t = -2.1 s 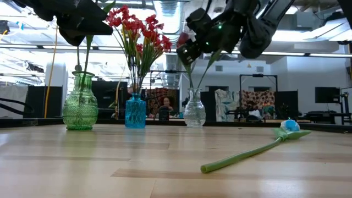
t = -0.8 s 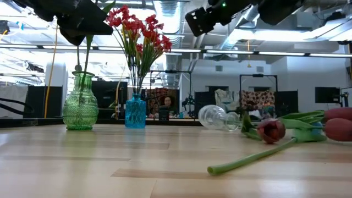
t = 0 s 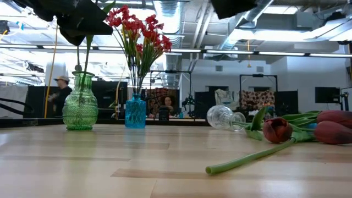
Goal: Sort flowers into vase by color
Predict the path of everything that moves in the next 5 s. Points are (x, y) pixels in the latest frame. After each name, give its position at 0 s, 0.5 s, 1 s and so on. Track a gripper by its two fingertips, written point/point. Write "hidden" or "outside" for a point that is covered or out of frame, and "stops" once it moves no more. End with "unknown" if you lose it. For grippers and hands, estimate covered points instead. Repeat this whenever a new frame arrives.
clear glass vase: (225, 118) (224, 118) (225, 118) (225, 118) (225, 118) (225, 118) (224, 118) (224, 117) (226, 114) (229, 111) (232, 112)
robot's left gripper: (112, 32)/(106, 20) (112, 32)/(106, 20) (112, 32)/(106, 20) (112, 32)/(106, 20) (112, 32)/(106, 20) (112, 32)/(106, 20) (112, 32)/(106, 20) (112, 32)/(106, 20) (112, 32)/(106, 20) (112, 32)/(106, 20) (115, 25)/(109, 12)
robot's right gripper: (219, 17)/(228, 13) (232, 54)/(239, 56) (225, 69)/(233, 72) (226, 77)/(233, 78) (224, 79)/(235, 81) (229, 105)/(242, 106) (225, 121)/(238, 121) (229, 131)/(240, 131) (232, 130)/(242, 129) (236, 120)/(247, 120) (239, 120)/(250, 120)

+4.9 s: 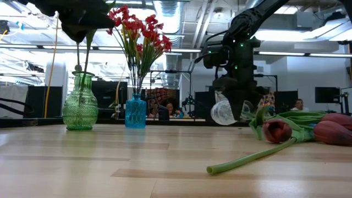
clear glass vase: (231, 112) (237, 113) (230, 112) (211, 96) (203, 86) (209, 89) (215, 99) (220, 110) (222, 112) stops
red tulip: (265, 127) (279, 127) (288, 127) (282, 121) (279, 119) (282, 119) (293, 122) (305, 125) (308, 125) stops
red tulip: (303, 125) (311, 124) (311, 123) (300, 118) (297, 116) (299, 117) (308, 119) (317, 122) (320, 122) stops
red tulip: (301, 118) (309, 118) (309, 117) (299, 113) (296, 112) (298, 112) (307, 115) (317, 117) (319, 118) stops
blue and white tulip: (278, 147) (306, 152) (331, 150) (335, 149) (335, 149) (335, 149) (337, 145) (338, 141) stops
robot's left gripper: (114, 25)/(109, 13) (115, 24)/(109, 12) (115, 24)/(109, 12) (115, 25)/(109, 12) (115, 24)/(109, 12) (115, 24)/(109, 12) (115, 24)/(109, 12) (125, 21)/(120, 11) (186, 20)/(185, 20) (223, 55)/(219, 66) (247, 77)/(243, 93)
robot's right gripper: (239, 120)/(249, 120) (249, 119)/(259, 120) (244, 118)/(254, 120) (216, 96)/(226, 103) (205, 86)/(214, 94) (212, 87)/(222, 95) (226, 96)/(235, 101) (241, 112)/(249, 113) (240, 114)/(247, 115) (244, 113)/(251, 114) (244, 113)/(252, 114)

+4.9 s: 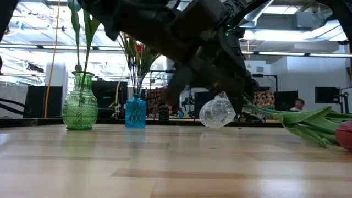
red tulip: (309, 125) (315, 125) (320, 124) (320, 125) (319, 127) (317, 130) stops
red tulip: (321, 118) (325, 118) (328, 117) (328, 118) (327, 119) stops
blue and white tulip: (88, 54) (88, 54) (88, 54) (88, 54) (88, 54) (88, 54) (91, 54) (94, 53) stops
robot's left gripper: (243, 74)/(238, 89) (238, 104)/(231, 119) (232, 114)/(222, 129) (227, 112)/(220, 127) (228, 111)/(221, 126) (232, 102)/(226, 117) (233, 100)/(229, 112) (234, 92)/(234, 101) (235, 80)/(238, 89) (233, 90)/(232, 105) (235, 88)/(233, 105)
robot's right gripper: (243, 113)/(251, 114) (249, 112)/(255, 113) (251, 112)/(255, 113) (243, 114)/(248, 115) (244, 113)/(250, 115) (253, 98)/(259, 100) (286, 94)/(290, 99) (289, 98)/(293, 102) (300, 95)/(302, 101) (290, 91)/(293, 99) (287, 123)/(288, 123)

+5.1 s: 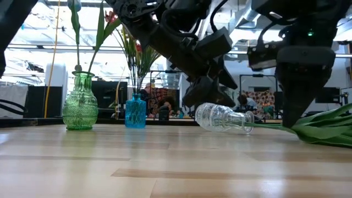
clear glass vase: (223, 118) (223, 118) (223, 118) (220, 118) (218, 118) (216, 118) stops
robot's left gripper: (235, 88)/(233, 105) (237, 89)/(233, 106) (235, 92)/(232, 106) (242, 95)/(240, 108) (242, 122)/(236, 134) (241, 124)/(237, 132) stops
robot's right gripper: (287, 127)/(289, 126) (285, 124)/(287, 124) (278, 124)/(282, 124) (279, 125)/(283, 124) (284, 126)/(288, 124) (284, 125)/(287, 124) (279, 109)/(282, 109) (285, 120)/(288, 115) (298, 127)/(299, 120) (307, 136)/(306, 126) (303, 133)/(303, 128)

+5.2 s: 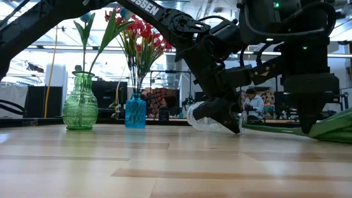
clear glass vase: (215, 118) (217, 117) (224, 115) (231, 112) (238, 109) (240, 107) (242, 103) (241, 92) (244, 71) (243, 45) (245, 27)
red tulip: (319, 131) (321, 120) (322, 115) (323, 110) (325, 105) (326, 98) (327, 88) (327, 67) (326, 42) (323, 17) hidden
red tulip: (326, 125) (327, 112) (324, 93) (322, 73) (320, 54) (327, 74) (333, 85) (333, 63) (333, 44) hidden hidden
red tulip: (326, 122) (327, 109) (325, 88) (324, 67) (323, 46) hidden hidden hidden hidden hidden hidden
robot's left gripper: (242, 125)/(238, 132) (246, 124)/(242, 129) (255, 118)/(252, 121) (272, 105)/(270, 105) (273, 103)/(271, 102) (277, 96)/(275, 94) (277, 93)/(275, 90) (276, 82)/(274, 75) (275, 57)/(272, 49) (270, 24)/(267, 15) (278, 1)/outside
robot's right gripper: (302, 131)/(302, 129) (300, 115)/(300, 115) (297, 91)/(297, 91) (292, 70)/(292, 70) (296, 68)/(292, 69) (299, 68)/(289, 70) (298, 44)/(290, 48) (295, 12)/(291, 19) (296, 2)/(292, 11) outside outside

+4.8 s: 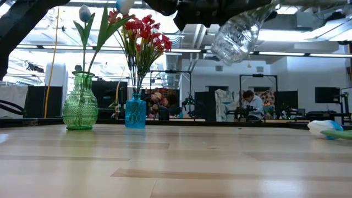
clear glass vase: (243, 30) (241, 16) (234, 2) hidden hidden hidden hidden (132, 2) stops
blue and white tulip: (84, 59) (84, 59) (84, 59) (84, 59) (84, 59) (84, 59) (82, 59) (73, 58) stops
blue and white tulip: (98, 52) (98, 52) (98, 52) (98, 52) (98, 52) (98, 52) (98, 52) (94, 52) (93, 52) stops
robot's left gripper: (274, 10)/outside outside outside outside outside outside outside outside outside outside outside
robot's right gripper: outside outside outside outside outside outside/(264, 2) outside/(223, 4) outside/(191, 1) outside/(189, 3) stops

